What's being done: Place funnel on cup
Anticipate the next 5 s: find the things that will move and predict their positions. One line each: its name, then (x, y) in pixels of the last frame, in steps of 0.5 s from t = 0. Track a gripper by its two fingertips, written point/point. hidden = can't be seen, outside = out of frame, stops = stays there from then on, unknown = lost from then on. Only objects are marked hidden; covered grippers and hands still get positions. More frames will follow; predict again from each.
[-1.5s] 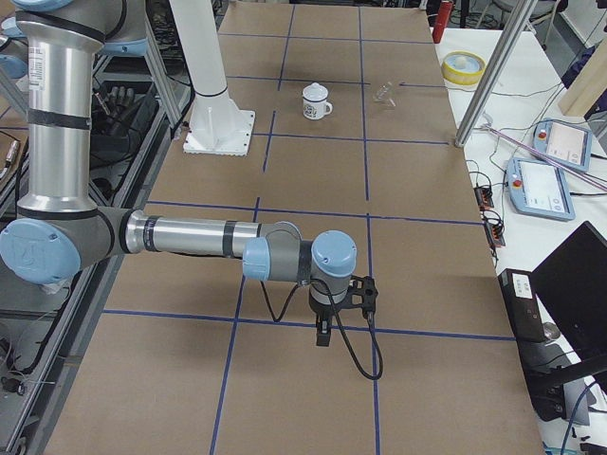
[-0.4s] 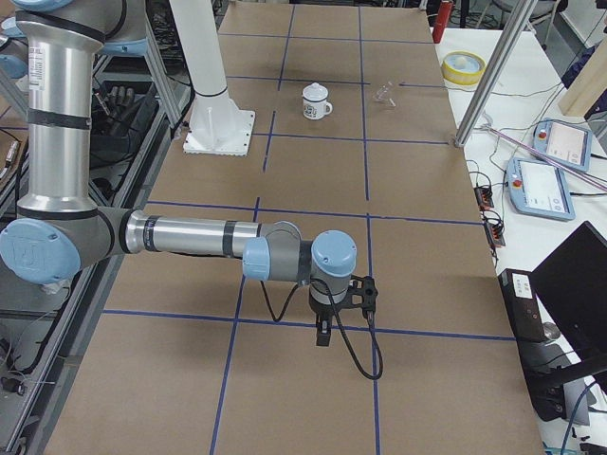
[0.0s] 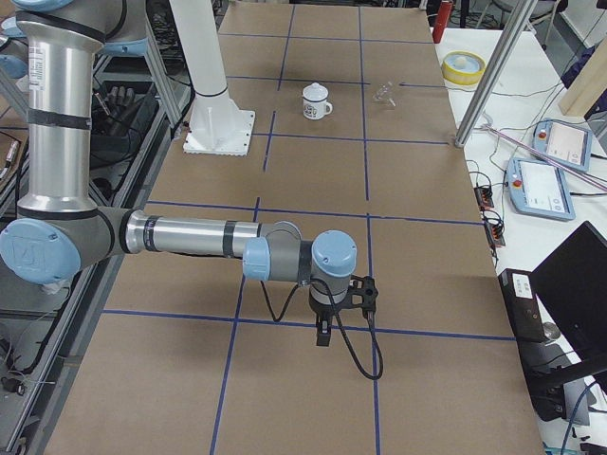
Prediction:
white cup lid with knob: (315, 91) (315, 91) (315, 91) (315, 91) (315, 91) (315, 91) (315, 91) (315, 91) (315, 87) (315, 75) (316, 68)
robot's left gripper: outside (348, 3)/(355, 8) (339, 38)/(350, 44) (319, 63)/(333, 70) (309, 77)/(323, 86) (307, 82)/(319, 91) (308, 84)/(319, 92) (311, 89)/(317, 94) (313, 86)/(318, 89) (315, 67)/(320, 70) (311, 65)/(316, 68)

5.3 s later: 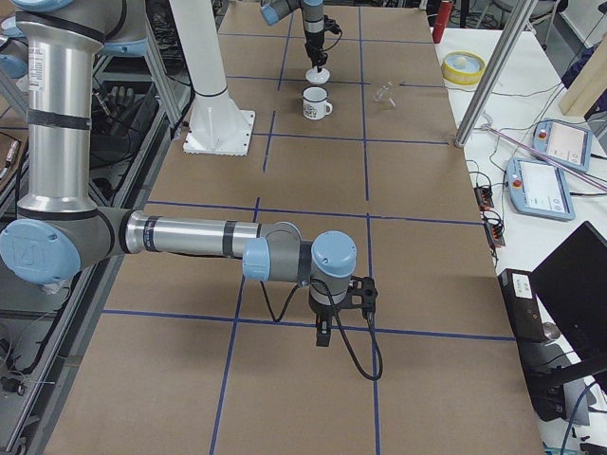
white cup lid with knob: (318, 75) (319, 81) (316, 84) (313, 85) stops
robot's left gripper: (314, 72)/(318, 75) (315, 79)/(319, 82) (314, 81)/(318, 84) (307, 84)/(311, 87) (310, 74)/(321, 82) (342, 68)/(355, 67) (371, 78)/(385, 71) (379, 84)/(393, 76) (384, 88)/(397, 80) (386, 89)/(396, 83) (387, 91)/(393, 87)

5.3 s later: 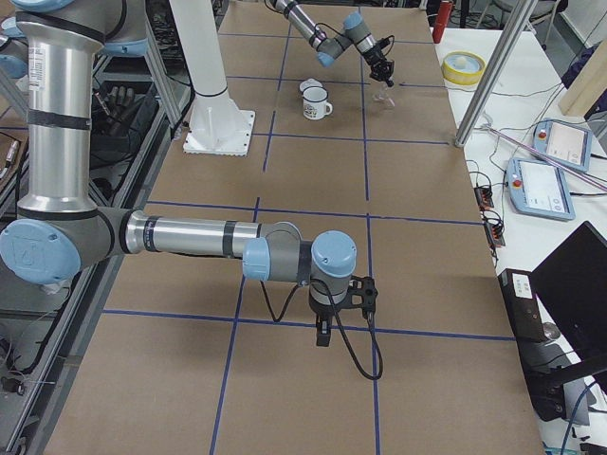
clear funnel: (383, 95) (373, 81) (361, 70) (342, 70) (324, 70) (315, 75) (314, 82) (313, 90) stops
robot's left gripper: (389, 90)/(390, 89) (387, 80)/(387, 80) (370, 63)/(371, 63) (334, 65)/(336, 66) (324, 74)/(325, 75) (327, 81)/(328, 82) (322, 90)/(323, 91) (322, 97)/(323, 98) stops

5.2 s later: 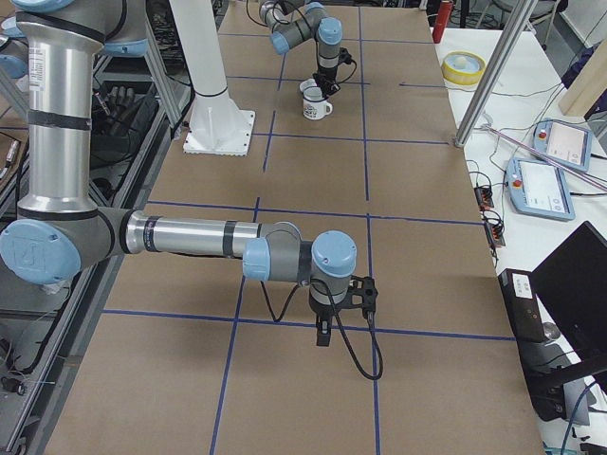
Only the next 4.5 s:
robot's left gripper: (322, 100)/(325, 102) (318, 92)/(330, 103) (336, 57)/(346, 69) (362, 3)/(365, 15) outside outside outside outside outside outside/(333, 0)

